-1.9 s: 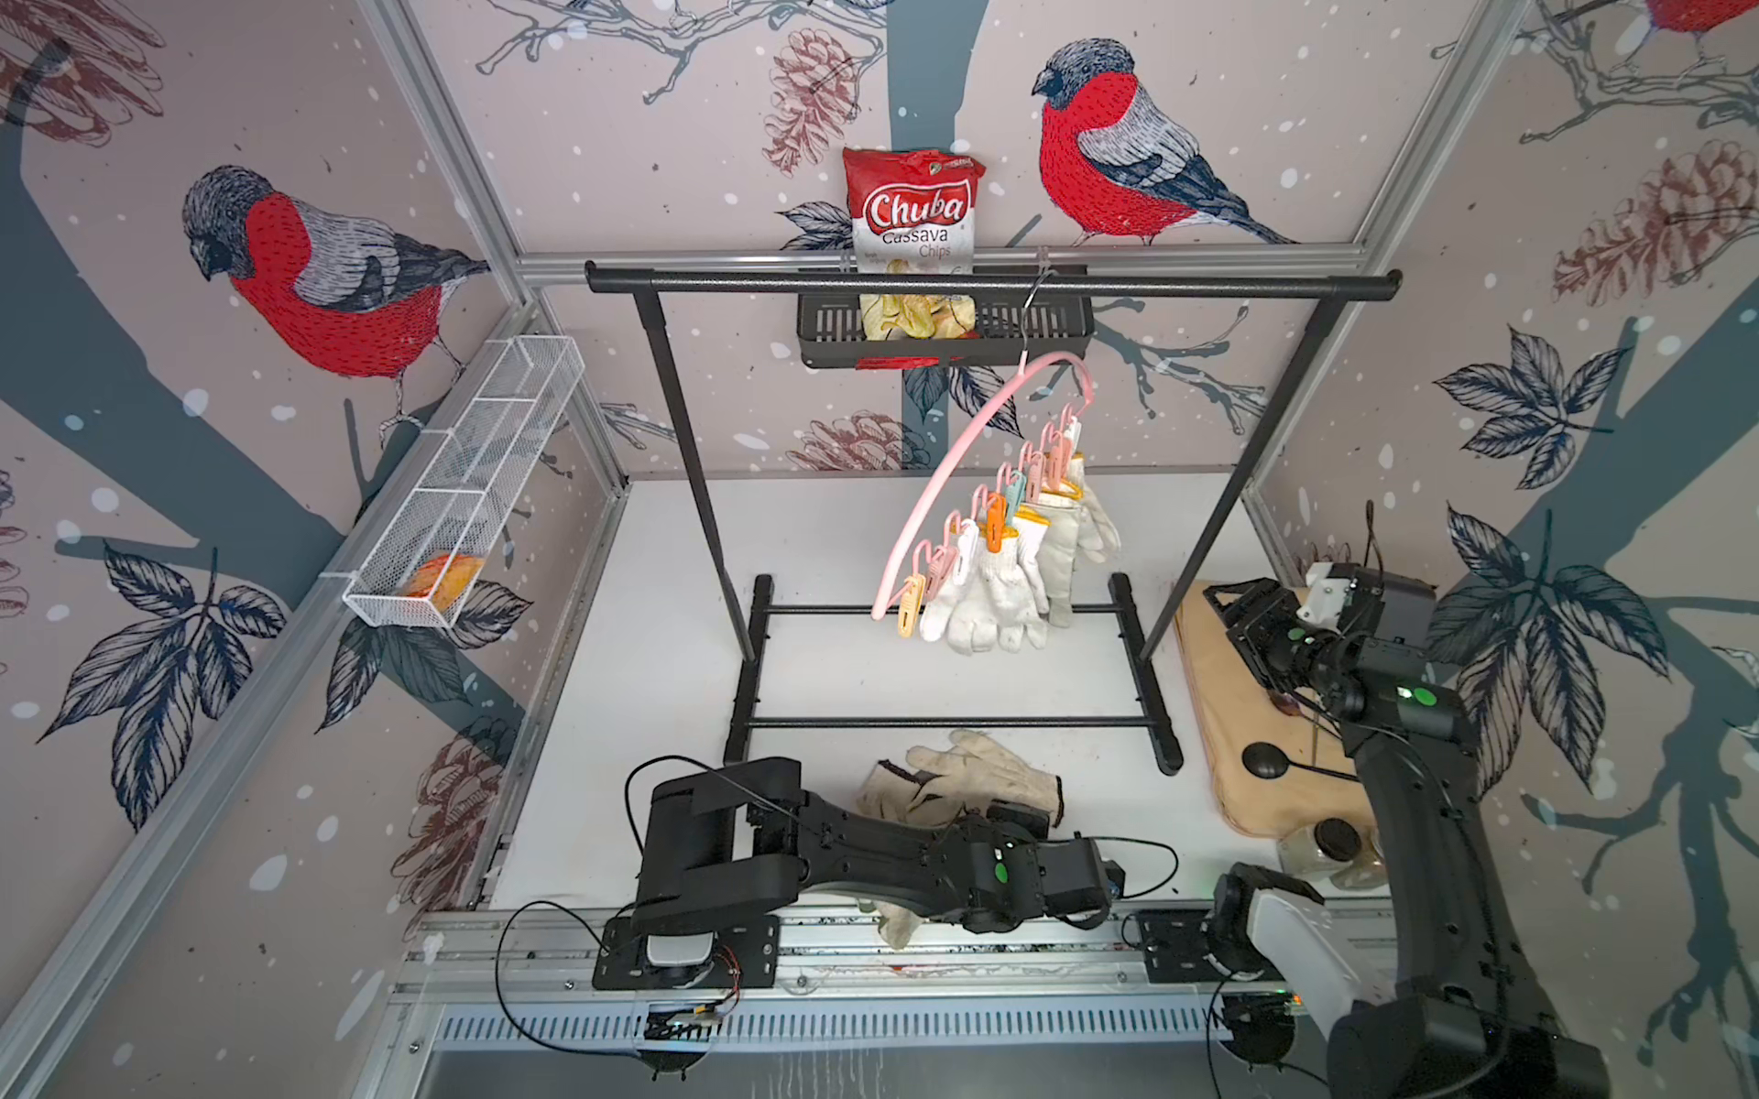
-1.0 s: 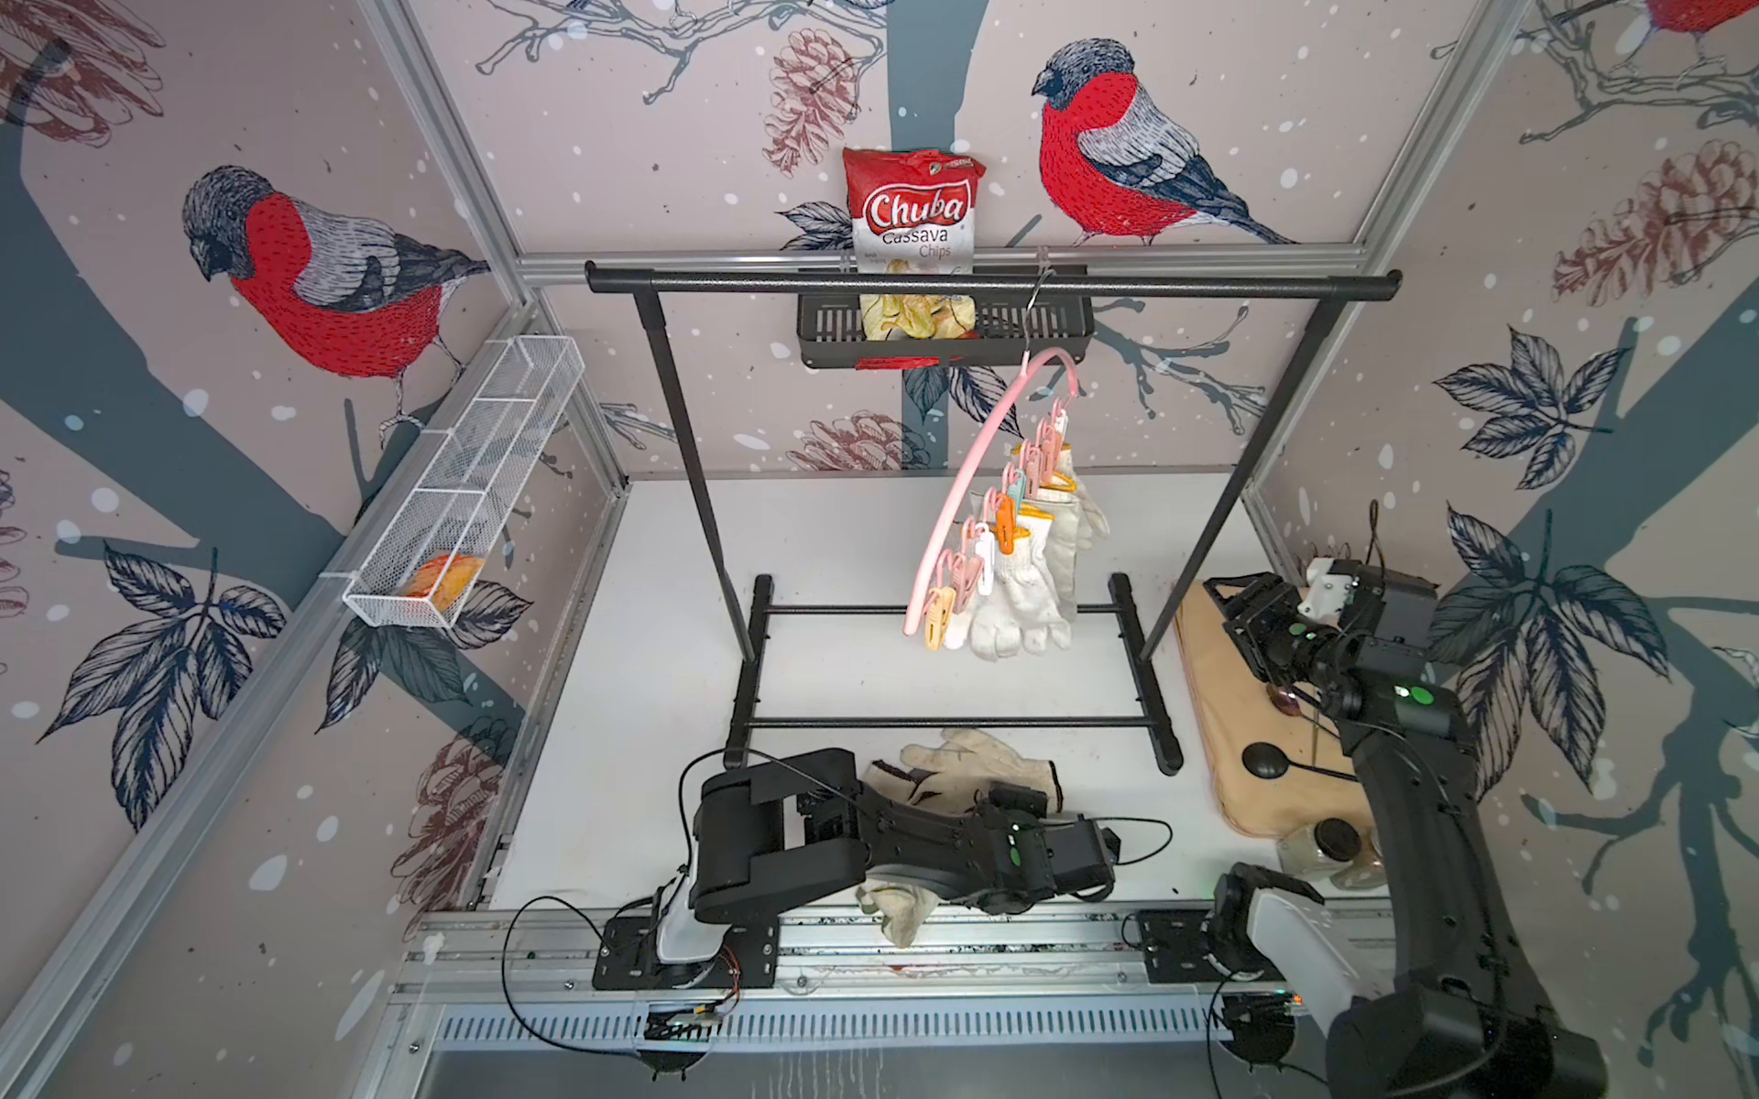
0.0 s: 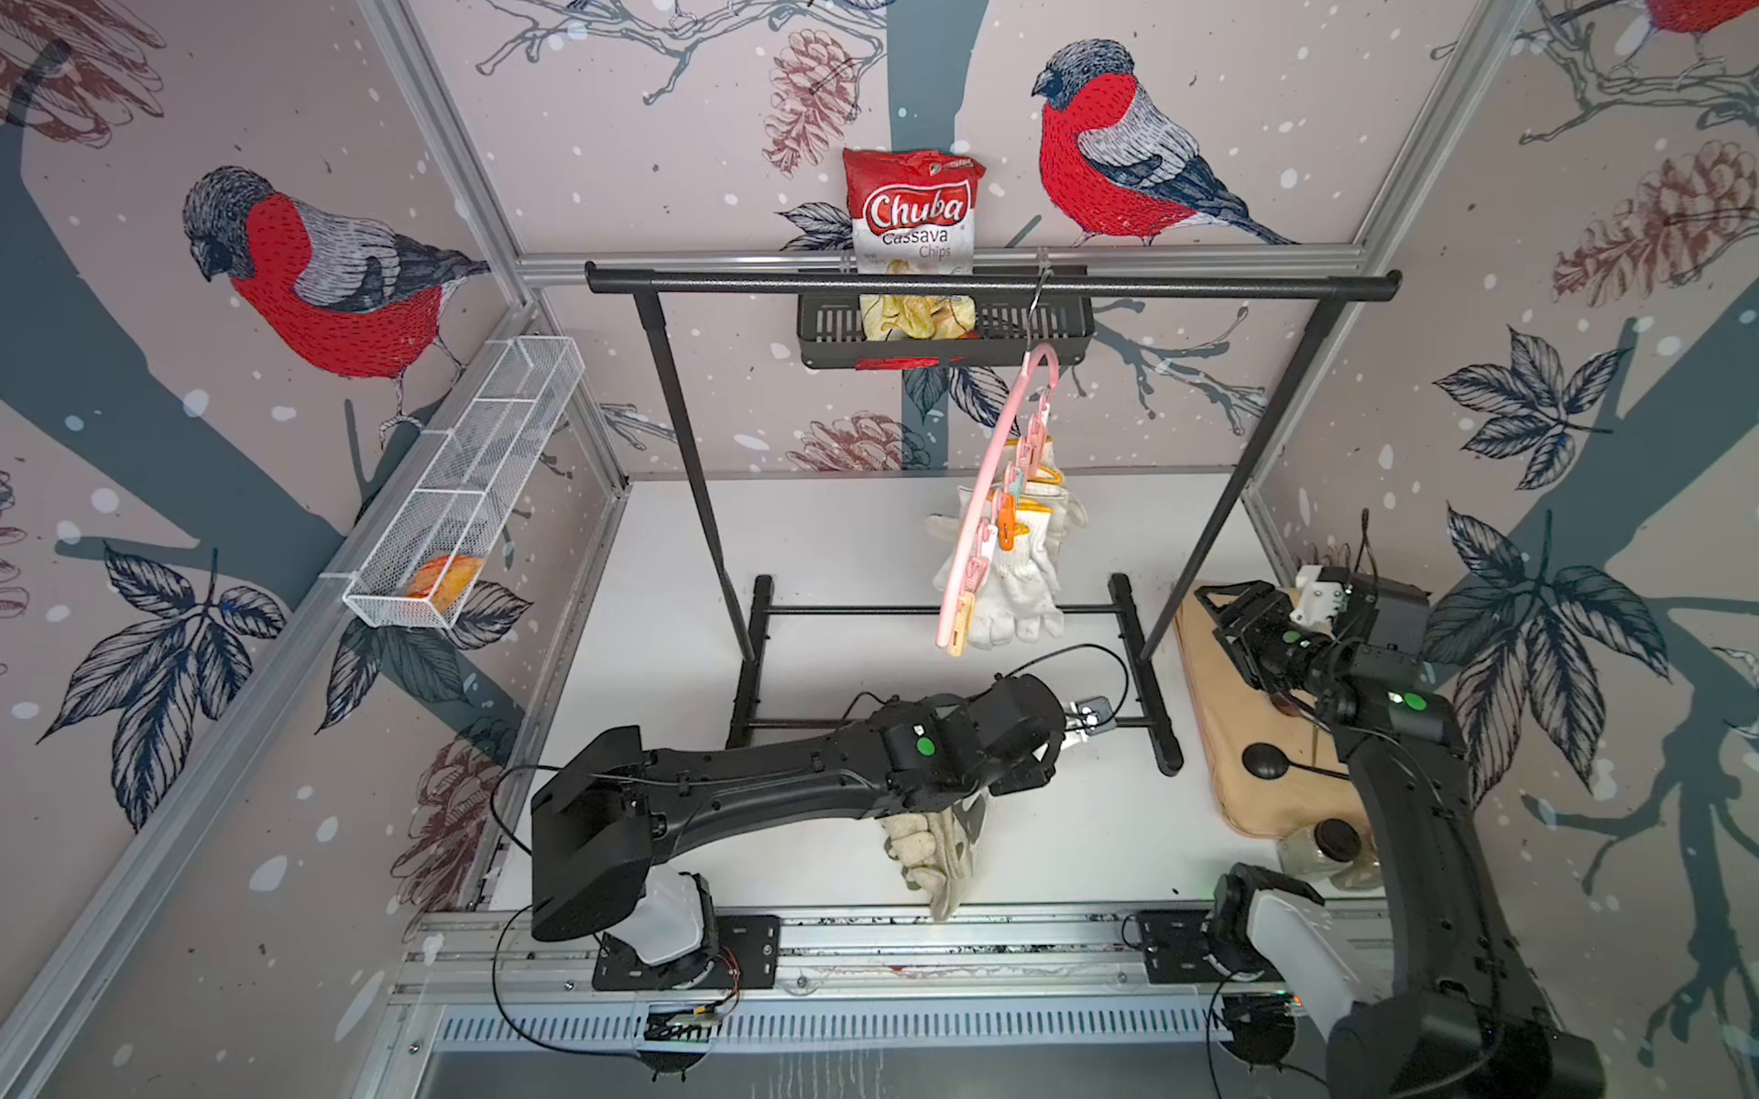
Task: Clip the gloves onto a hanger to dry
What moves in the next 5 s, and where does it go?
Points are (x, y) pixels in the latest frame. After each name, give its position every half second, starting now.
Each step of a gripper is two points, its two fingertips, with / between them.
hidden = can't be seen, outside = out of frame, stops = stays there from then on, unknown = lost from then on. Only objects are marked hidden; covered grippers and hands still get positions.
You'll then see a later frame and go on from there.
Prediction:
pink clip hanger: (1003, 500) (1011, 500) (1009, 500) (1013, 502) (1020, 503) (1036, 503) (1040, 503) (1041, 503) (1043, 502) stops
cream glove with dark-trimmed cuff: (943, 832) (962, 796) (962, 758) (938, 742) (919, 719) (923, 676) (941, 649) (963, 626) (981, 604) (981, 585) (981, 583)
white knit glove with yellow cuff: (1036, 530) (1032, 529) (1014, 514) (993, 511) (977, 509) (985, 511) (982, 510) (975, 509) (968, 508) stops
robot's left gripper: (1040, 721)/(1041, 724) (1000, 690)/(1002, 693) (968, 681)/(969, 682) (920, 679)/(922, 681) (931, 669)/(932, 671) (927, 633)/(928, 635) (933, 587)/(934, 588) (935, 558)/(937, 559) (975, 566)/(976, 568) (973, 544)/(975, 545) (974, 543)/(976, 545)
robot's right gripper: (1199, 591)/(1216, 629) (1192, 596)/(1209, 633) (1191, 596)/(1208, 632) (1148, 582)/(1165, 609) (1090, 565)/(1108, 574) (1068, 560)/(1076, 557) (1063, 544)/(1067, 535) (1055, 542)/(1061, 534) (1054, 545)/(1064, 538) (1056, 550)/(1067, 540) (1043, 554)/(1051, 543)

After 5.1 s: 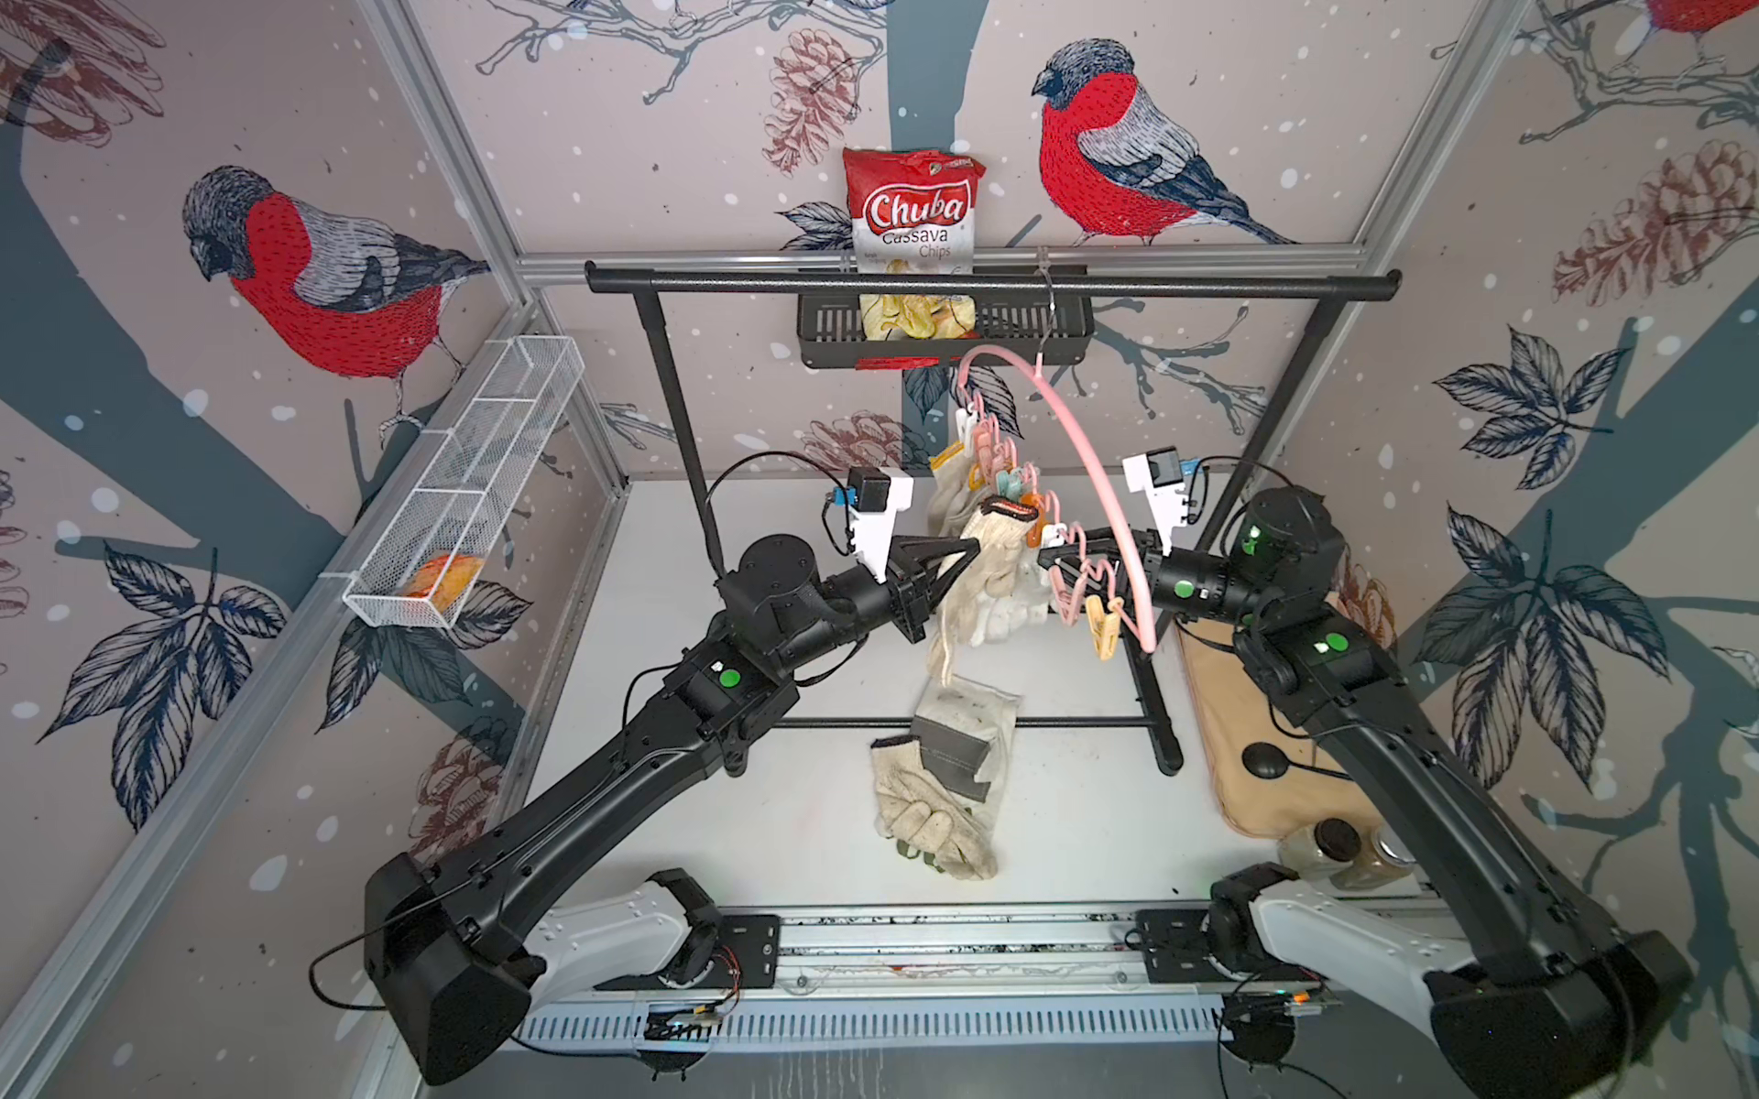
cream glove with dark-trimmed cuff: (981, 582) (981, 582) (973, 580) (972, 580) (971, 580) (962, 573) (951, 565) (934, 552) (964, 569) (982, 579) (983, 576)
robot's left gripper: (974, 543)/(976, 545) (973, 543)/(974, 544) (968, 544)/(969, 545) (966, 547)/(968, 548) (967, 546)/(969, 548) (966, 546)/(968, 548) (963, 540)/(965, 541) (930, 514)/(932, 515) (974, 543)/(976, 544) stops
robot's right gripper: (1041, 555)/(1048, 544) (1034, 556)/(1037, 544) (1032, 557)/(1032, 548) (1022, 559)/(1021, 548) (1013, 553)/(1011, 541) (1010, 553)/(1010, 540) (1025, 553)/(1026, 538) (1033, 554)/(1033, 539) (1029, 547)/(1028, 532) (1021, 547)/(1019, 534) (1014, 542)/(1013, 534)

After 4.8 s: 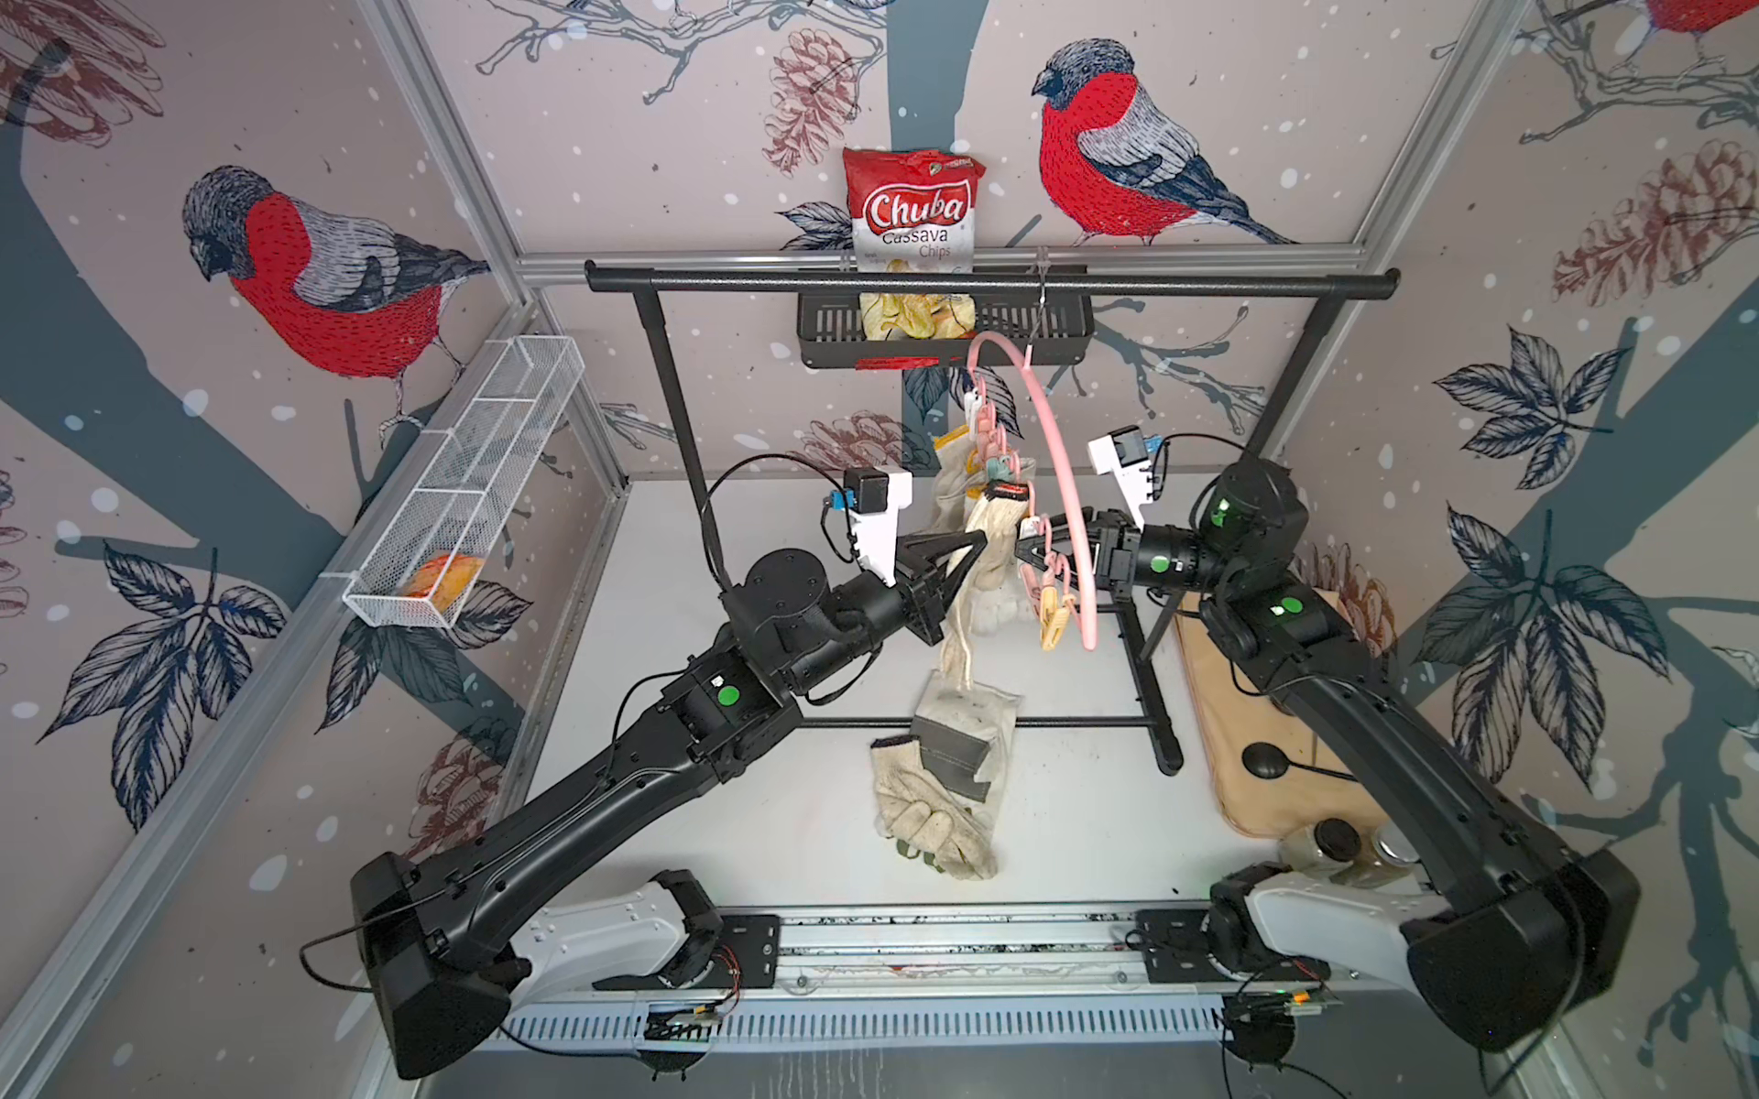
cream glove with dark-trimmed cuff: (984, 577) (981, 574) (952, 585) (951, 634) (970, 682) (969, 652) (979, 640) (977, 645) (975, 643) (974, 635) (973, 626)
white knit glove with yellow cuff: (956, 495) (959, 484) (959, 478) (959, 480) (967, 484) (975, 481) (967, 479) (975, 478) (983, 479) stops
robot's left gripper: (981, 536)/(983, 537) (980, 536)/(982, 537) (955, 535)/(957, 536) (962, 616)/(964, 618) (992, 646)/(993, 647) (981, 608)/(982, 609) (989, 607)/(990, 608) (990, 613)/(991, 614) (993, 613)/(994, 614) (987, 588)/(988, 589) (988, 584)/(989, 586)

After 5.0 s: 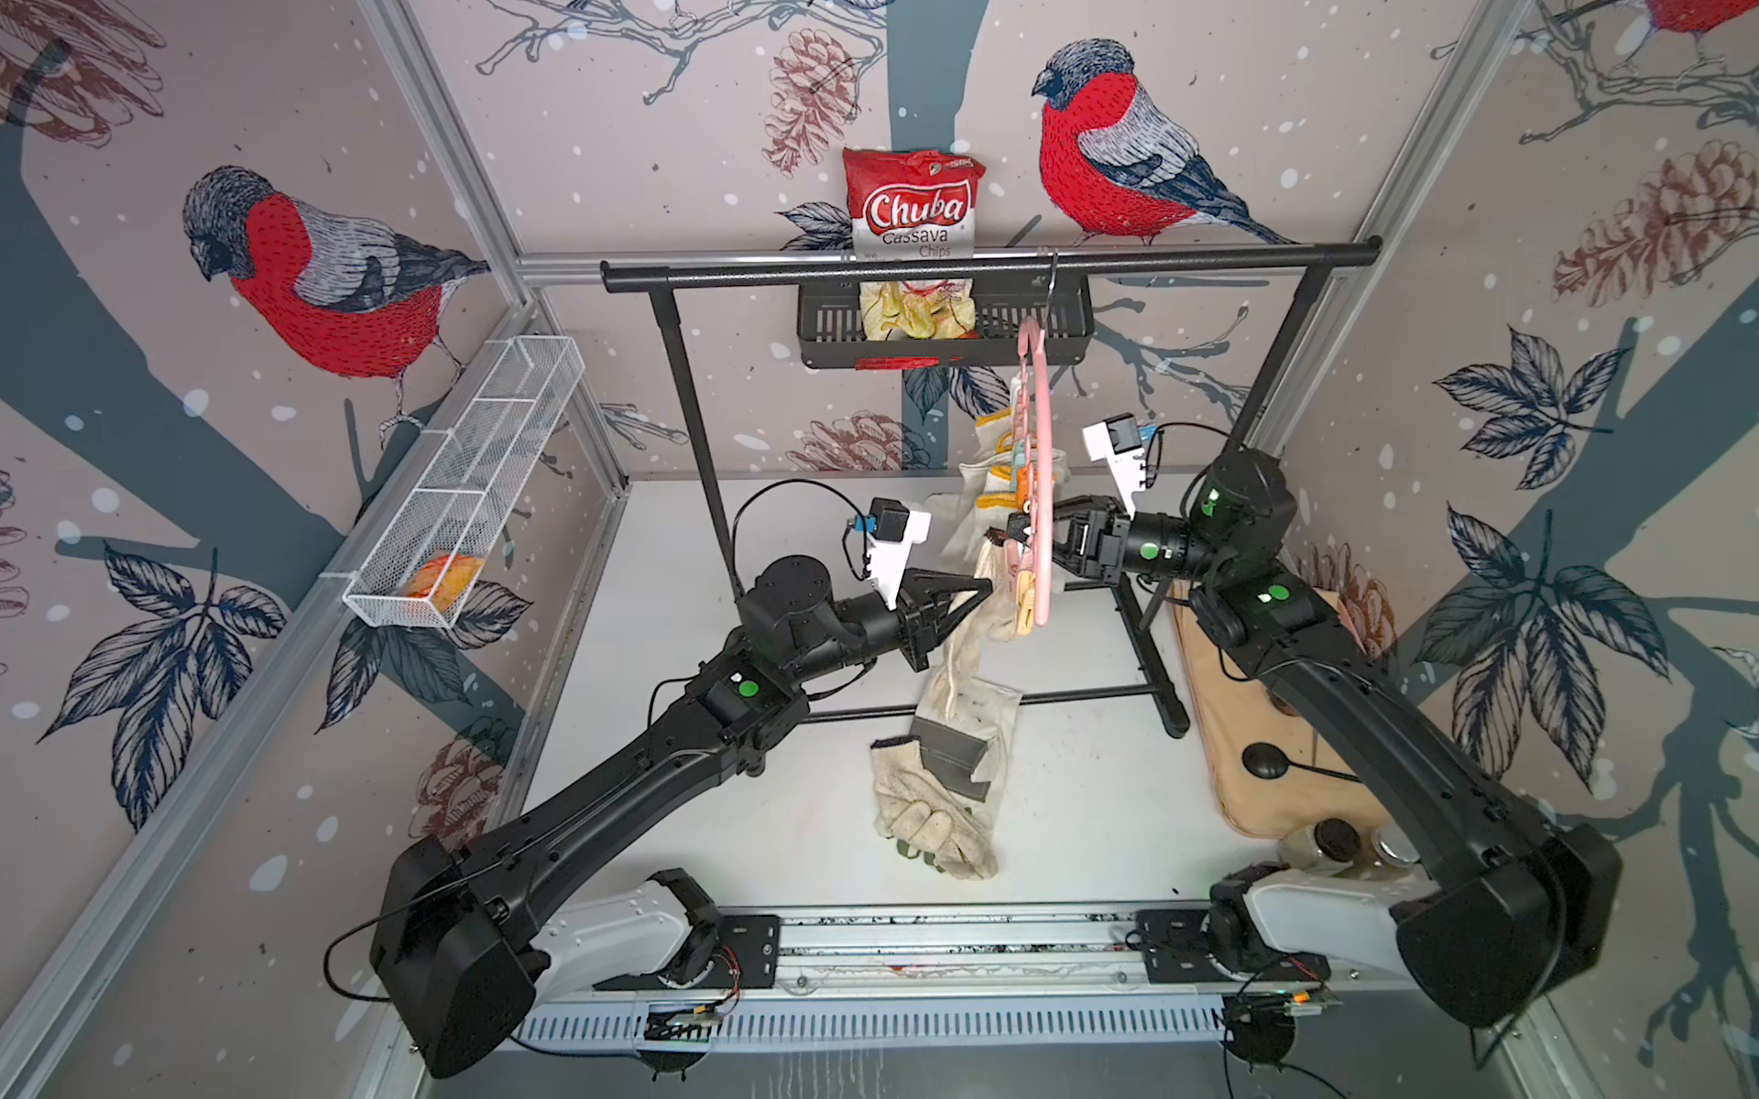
pink clip hanger: (1031, 470) (1041, 474) (1052, 479) (1058, 480) (1050, 478) (1022, 475) (999, 473) stops
cream glove with dark-trimmed cuff: (973, 626) (971, 620) (961, 613) (942, 597) (911, 580) (887, 580) (873, 579) (896, 578) (913, 575) stops
white knit glove with yellow cuff: (989, 481) (977, 487) (970, 492) (969, 495) (972, 496) (1020, 503) (1057, 509) stops
robot's left gripper: (988, 584)/(989, 586) (982, 587)/(983, 589) (965, 585)/(966, 586) (946, 563)/(948, 564) (905, 543)/(907, 544) (880, 533)/(883, 533) (883, 537)/(886, 538) (929, 537)/(931, 538) stops
robot's right gripper: (1010, 525)/(1010, 520) (1022, 521)/(1027, 511) (1041, 537)/(1058, 525) (1136, 496)/(1172, 498) (1154, 524)/(1176, 526) (1042, 564)/(1064, 558) (1074, 533)/(1100, 532) (1025, 542)/(1043, 542) (994, 531)/(1010, 528) (970, 530)/(988, 523) (981, 525)/(1000, 516)

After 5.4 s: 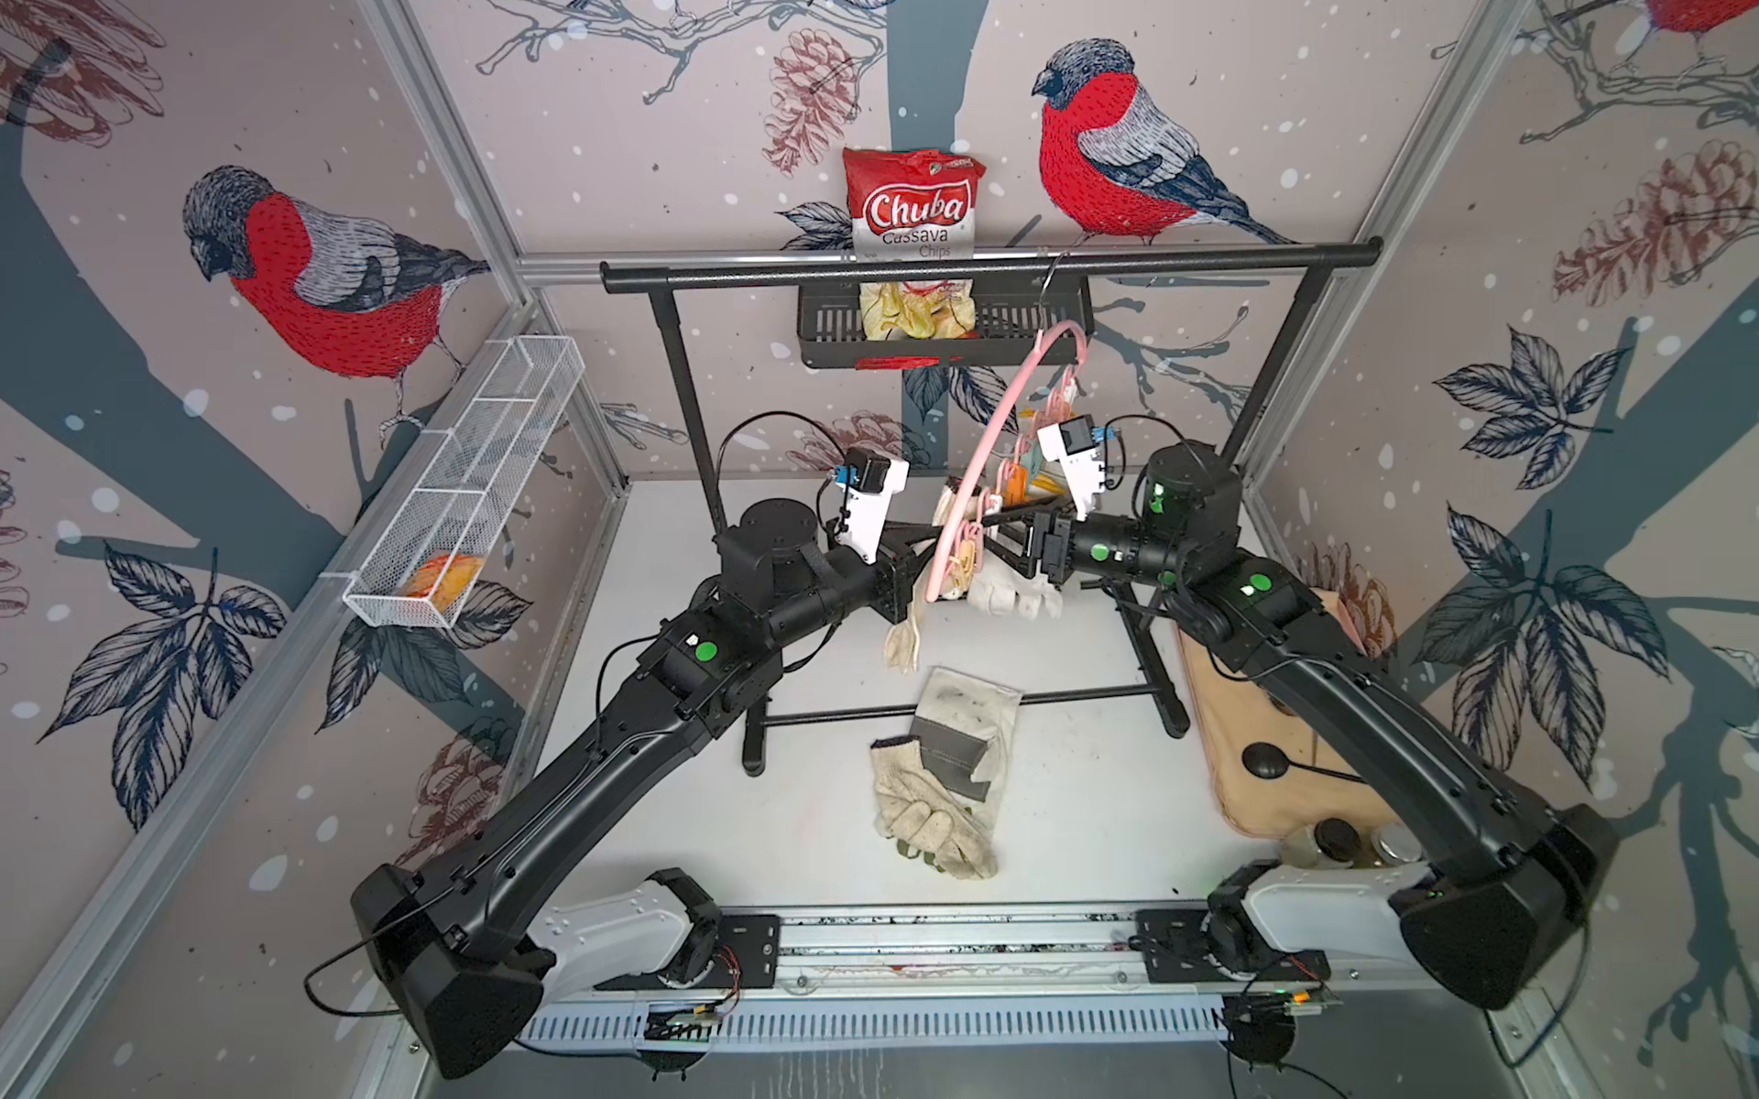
cream glove with dark-trimmed cuff: (926, 569) (926, 569) (926, 569) (929, 577) (935, 630) (936, 641) (931, 633) (929, 625) (929, 614) stops
robot's left gripper: (942, 531)/(944, 532) (944, 532)/(946, 533) (944, 531)/(946, 532) (951, 539)/(953, 540) (964, 599)/(965, 601) (942, 614)/(943, 615) (943, 607)/(944, 609) (941, 592)/(942, 594) (942, 580)/(942, 581) (942, 565)/(942, 566) (940, 563)/(941, 564)

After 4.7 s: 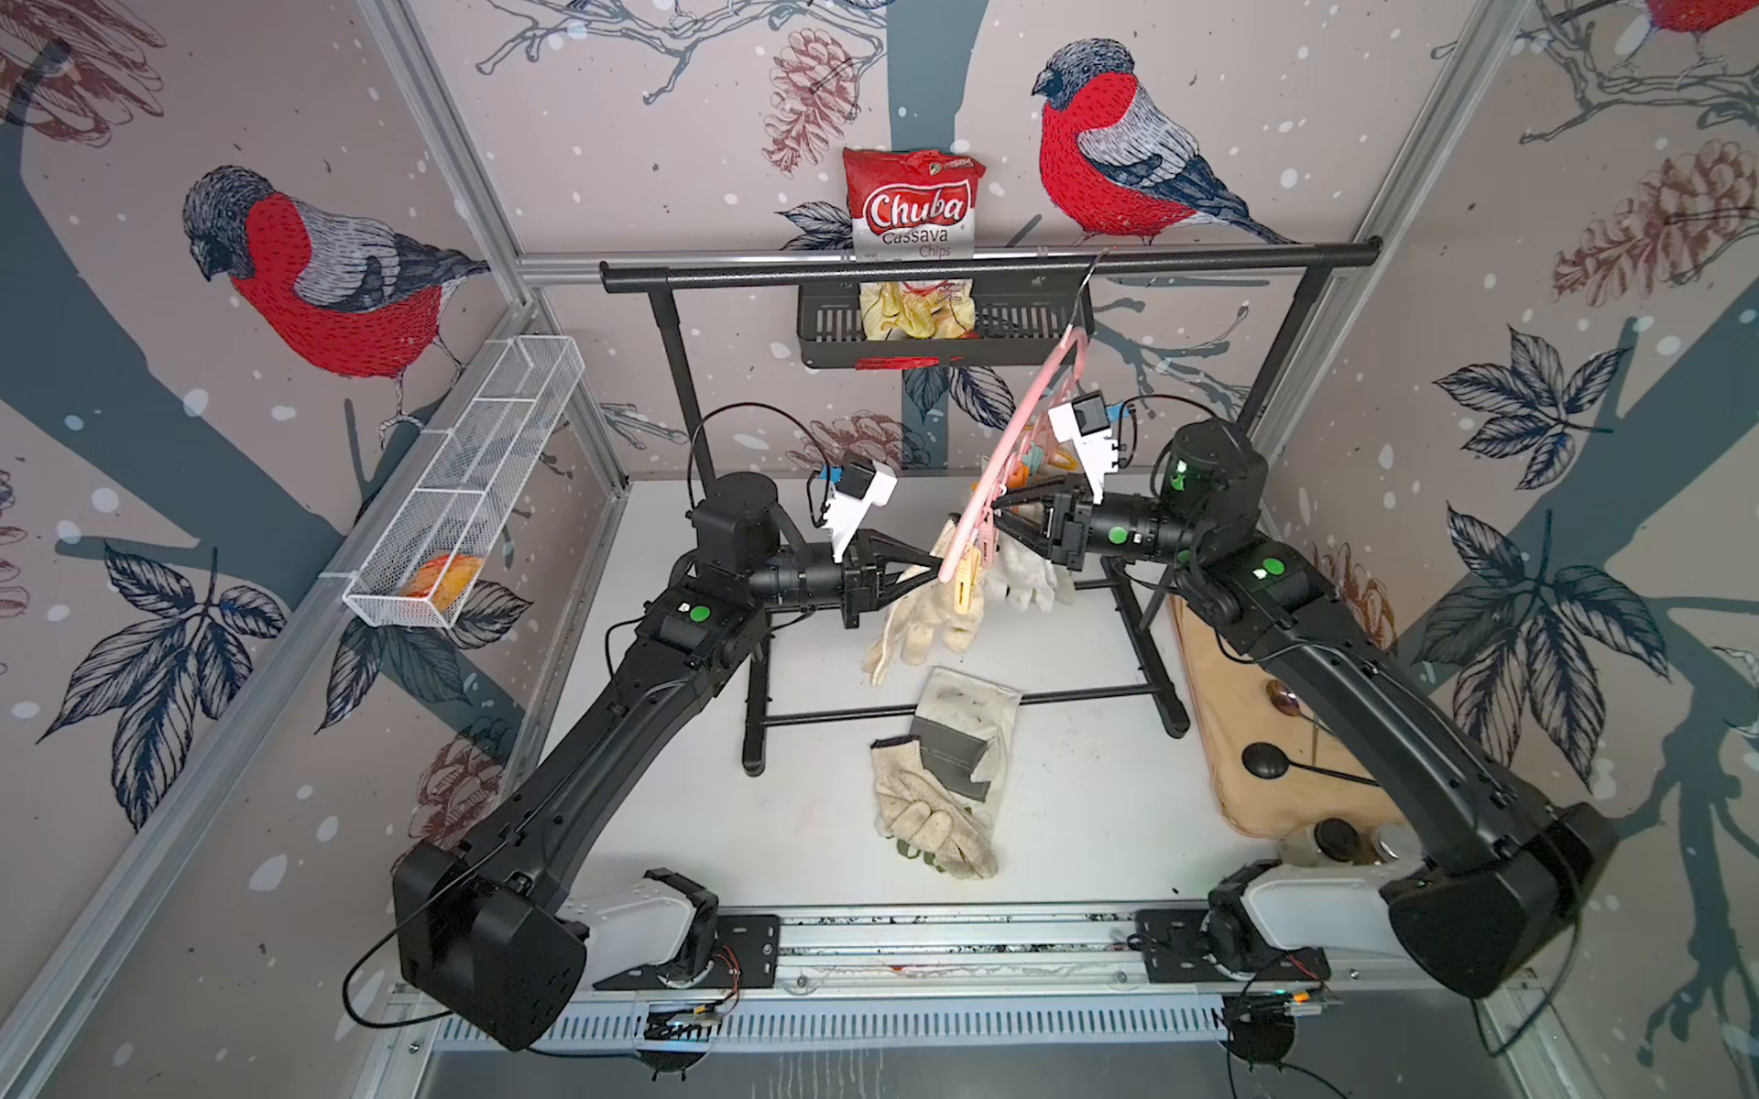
pink clip hanger: (1011, 462) (1020, 462) (1023, 462) (1035, 465) (1046, 471) (1047, 473) (1044, 476) (1035, 473) stops
cream glove with dark-trimmed cuff: (929, 604) (929, 604) (974, 584) (999, 588) (994, 597) (1005, 587) (1013, 589) (999, 581) (992, 578) (997, 579) (1017, 593)
work glove with grey patch: (956, 769) (956, 769) (956, 769) (956, 769) (956, 769) (956, 769) (952, 766) (963, 744) (994, 724) (1032, 710) (1054, 736)
cream leather glove: (929, 808) (929, 808) (929, 808) (929, 808) (929, 808) (929, 808) (927, 808) (941, 793) (977, 780) (1005, 781) (1011, 783)
white knit glove with yellow cuff: (1020, 552) (1023, 563) (1031, 551) (1046, 546) (1046, 546) (1042, 547) (1046, 547) (1039, 547) (1045, 546) stops
white knit glove with yellow cuff: (1061, 506) (1086, 522) (1087, 510) (1095, 507) stops
robot's left gripper: (942, 564)/(942, 566) (938, 564)/(939, 566) (883, 534)/(900, 549) (817, 522)/(860, 549) (818, 597)/(856, 622) (842, 619)/(878, 636) (845, 615)/(881, 632) (847, 617)/(881, 632) (850, 620)/(883, 636) (861, 616)/(890, 632) (871, 589)/(899, 618)
robot's right gripper: (980, 508)/(984, 503) (980, 510)/(992, 494) (995, 529)/(1019, 512) (1011, 590)/(1039, 579) (1017, 716)/(1048, 724) (1018, 707)/(1045, 727) (994, 714)/(1013, 726) (990, 699)/(991, 700) (1019, 662)/(1020, 662) (1027, 660)/(1028, 660) (1069, 664)/(1070, 663)

